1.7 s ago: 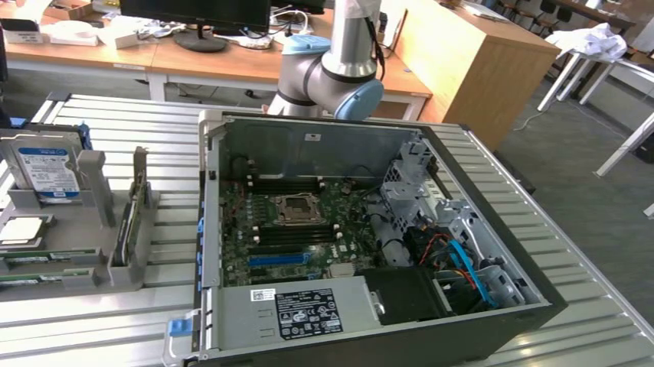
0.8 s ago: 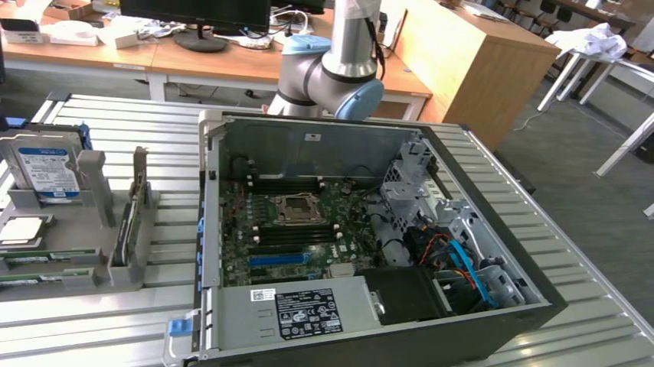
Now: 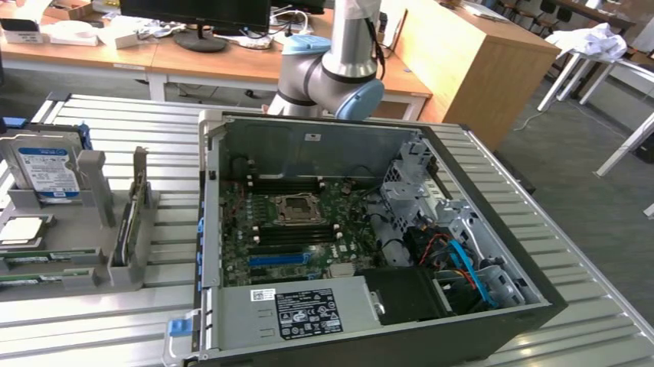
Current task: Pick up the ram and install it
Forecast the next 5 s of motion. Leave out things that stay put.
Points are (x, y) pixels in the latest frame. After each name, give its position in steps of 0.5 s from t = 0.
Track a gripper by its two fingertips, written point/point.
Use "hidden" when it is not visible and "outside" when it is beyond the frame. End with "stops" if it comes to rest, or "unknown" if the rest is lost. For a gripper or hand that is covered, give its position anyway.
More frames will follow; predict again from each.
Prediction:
black robot gripper: outside outside outside outside outside outside outside (7, 144)/(1, 143) (9, 150)/(2, 149) (11, 154)/(3, 153) (13, 158)/(4, 158)

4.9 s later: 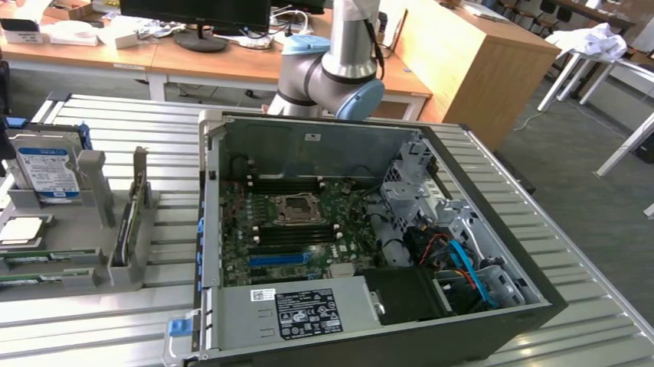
black robot gripper: (12, 157)/(4, 156) (14, 162)/(6, 167) (17, 167)/(7, 178) (19, 171)/(9, 188) (21, 175)/(10, 193) (21, 179)/(12, 196) (21, 181)/(11, 199) (20, 184)/(10, 202) (18, 187)/(8, 205) (16, 189)/(5, 208) (14, 192)/(3, 212)

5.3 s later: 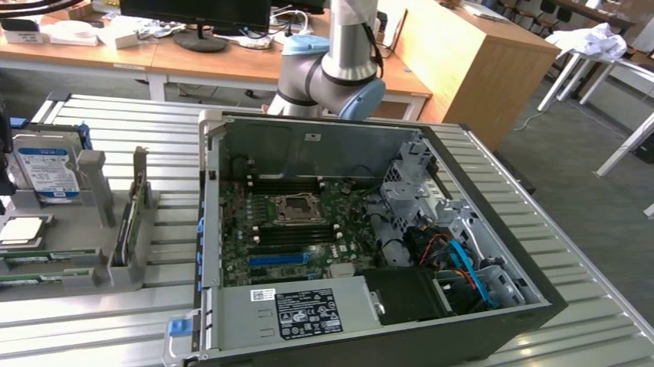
black robot gripper: (12, 194)/(2, 214) (15, 199)/(4, 220) (17, 205)/(7, 225) (19, 210)/(9, 230) (20, 212)/(11, 232) (20, 214)/(11, 233) (18, 218)/(8, 238) (17, 220)/(7, 240) (17, 222)/(7, 242) (18, 225)/(9, 245) (20, 228)/(11, 249)

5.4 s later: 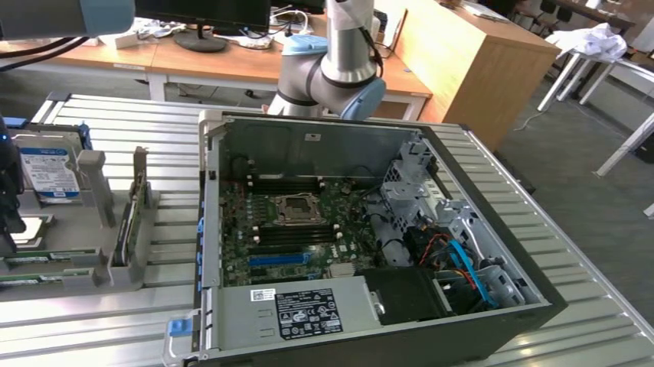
black robot gripper: (21, 231)/(12, 253) (24, 237)/(15, 258) (26, 241)/(17, 263) (28, 244)/(19, 266) (29, 246)/(20, 268) (30, 248)/(21, 269) (30, 249)/(21, 271) stops

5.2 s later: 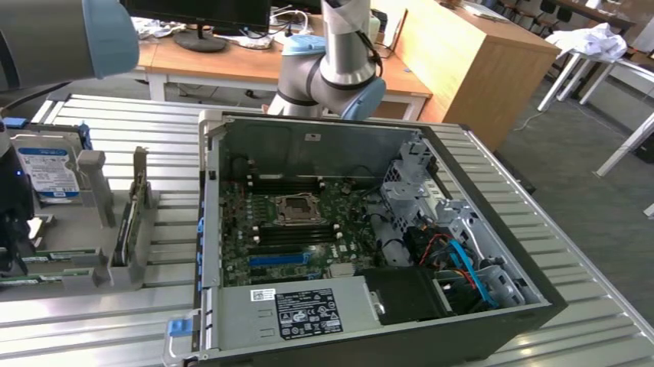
black robot gripper: (31, 254)/(21, 275) (32, 256)/(23, 277) (34, 259)/(24, 280) (35, 261)/(26, 283) (35, 262)/(27, 283) (37, 262)/(28, 283) (41, 262)/(33, 283) (45, 262)/(37, 283) stops

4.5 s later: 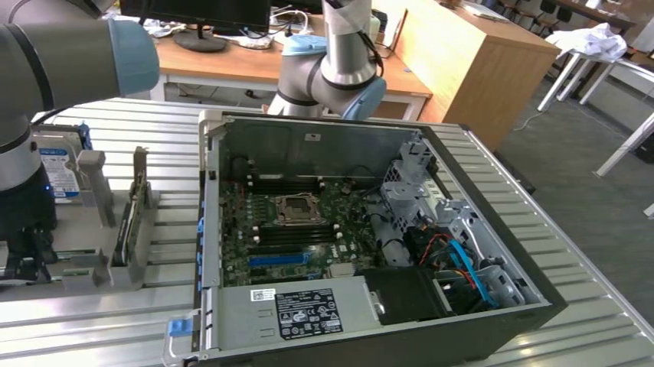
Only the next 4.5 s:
black robot gripper: (48, 263)/(41, 283) (49, 265)/(42, 285) (49, 266)/(42, 286) (49, 267)/(42, 286) (49, 267)/(43, 286) (49, 268)/(43, 286) (49, 270)/(44, 285) (48, 273)/(45, 282) stops

